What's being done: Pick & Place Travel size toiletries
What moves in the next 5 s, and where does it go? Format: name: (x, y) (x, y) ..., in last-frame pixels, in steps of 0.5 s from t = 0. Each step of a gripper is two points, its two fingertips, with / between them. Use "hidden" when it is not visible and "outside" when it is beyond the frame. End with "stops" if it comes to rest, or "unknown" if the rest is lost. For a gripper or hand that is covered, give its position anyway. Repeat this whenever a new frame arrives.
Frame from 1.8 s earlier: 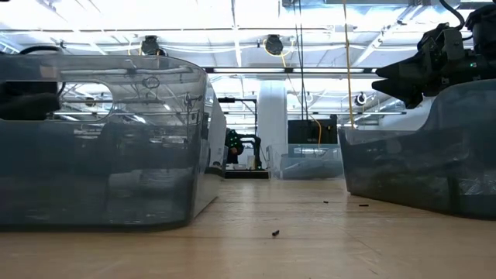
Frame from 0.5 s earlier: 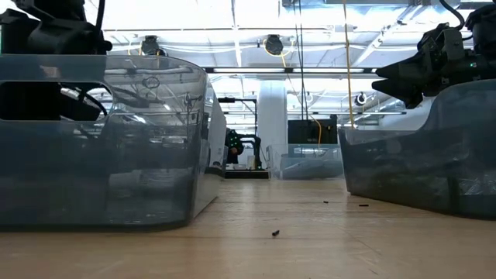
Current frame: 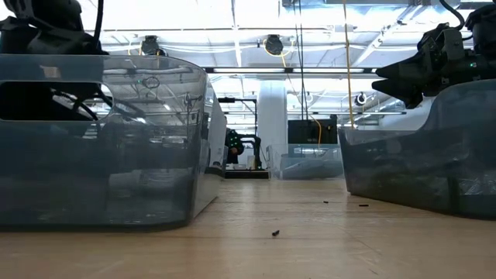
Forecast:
small white toothpaste tube: hidden hidden hidden hidden (113, 128) (136, 64) (162, 23) (146, 56) (142, 107) (138, 158) (137, 179)
robot's left gripper: (3, 180)/outside (1, 185)/outside (25, 191)/(25, 193) (66, 176)/(66, 176) (93, 143)/(94, 143) (142, 76)/(143, 76) (175, 21)/(175, 17) (166, 55)/(166, 50) (157, 95)/(157, 91) (169, 94)/(171, 80) (121, 106)/(123, 71)

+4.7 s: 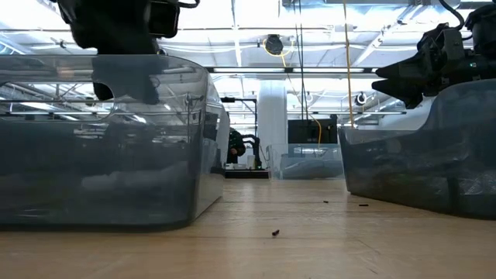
white and red toothpaste tube: hidden hidden hidden hidden hidden hidden hidden hidden (132, 110) (124, 110) (110, 110)
robot's left gripper: (159, 97)/(159, 71) (130, 91)/(132, 61) (75, 100)/(79, 88) (33, 136)/(45, 133) (27, 161)/(44, 166) outside/(7, 201) (17, 200)/(22, 204) (82, 180)/(88, 184) (120, 140)/(126, 142) (124, 105)/(130, 104) (110, 119)/(117, 117)

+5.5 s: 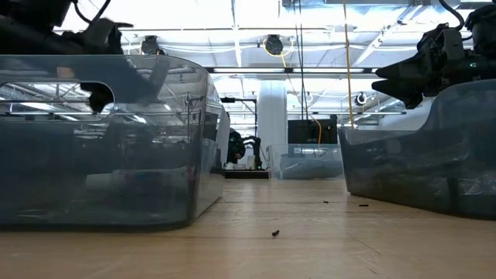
white and red toothpaste tube: (146, 82) hidden (146, 62) (128, 113) (107, 177) (109, 188) stops
robot's left gripper: (155, 94)/(157, 88) outside (163, 49)/(157, 31) (122, 112)/(122, 95) (129, 116)/(129, 73) outside outside outside outside outside (115, 0)/outside

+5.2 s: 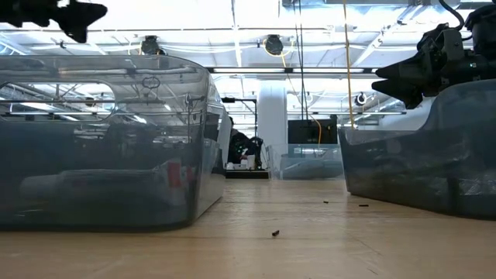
robot's left gripper: (109, 7)/outside (102, 12)/outside (112, 35)/(91, 17) (113, 46)/(91, 29) (116, 61)/(94, 46) (116, 63)/(93, 49) (116, 57)/(94, 46) stops

